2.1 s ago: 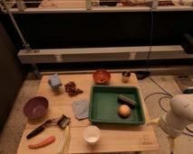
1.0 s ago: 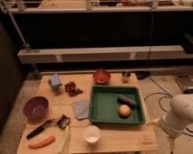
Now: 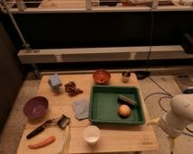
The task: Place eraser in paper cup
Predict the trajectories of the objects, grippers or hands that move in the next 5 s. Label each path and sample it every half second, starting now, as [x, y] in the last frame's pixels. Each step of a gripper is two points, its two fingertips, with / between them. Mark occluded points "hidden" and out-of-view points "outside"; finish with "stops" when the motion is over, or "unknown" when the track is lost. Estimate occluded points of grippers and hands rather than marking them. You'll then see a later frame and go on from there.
robot's right gripper: [171, 147]/[148, 124] [162, 132]/[142, 112] [147, 110]/[131, 93] [141, 102]/[127, 86] [140, 104]/[126, 88] [138, 108]/[125, 92] [136, 110]/[124, 94] [135, 109]/[124, 93] [134, 108]/[124, 94] [130, 105]/[126, 99] [131, 97]/[131, 96]

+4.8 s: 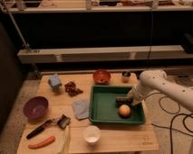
grey and black eraser: [125, 101] [128, 98] [124, 106] [116, 114] [107, 120] [102, 121] [99, 119] [100, 119] [98, 117] [98, 113] [97, 110]
robot's right gripper: [130, 99]/[129, 98] [133, 95]/[132, 94] [131, 102]/[130, 100] [120, 107]/[119, 106] [111, 113]/[110, 112] [106, 113]/[105, 112] [103, 111]/[102, 110] [102, 112]/[101, 111] [101, 110]/[100, 109] [98, 102]/[97, 101] [98, 102]/[98, 102]

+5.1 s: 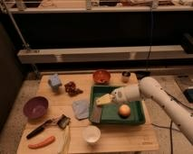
grey and black eraser: [97, 110] [93, 111] [91, 115] [94, 121] [95, 126] [96, 126] [95, 124] [92, 125] [92, 126] stops
robot's right gripper: [99, 102]/[98, 102] [95, 103]/[94, 103] [92, 106]/[92, 106] [95, 112]/[94, 113] [96, 117]/[96, 118] [97, 116]/[97, 117] [95, 115]/[95, 116] [92, 115]/[91, 116] [91, 117]/[91, 118] [92, 118]/[91, 120] [95, 115]/[91, 123]

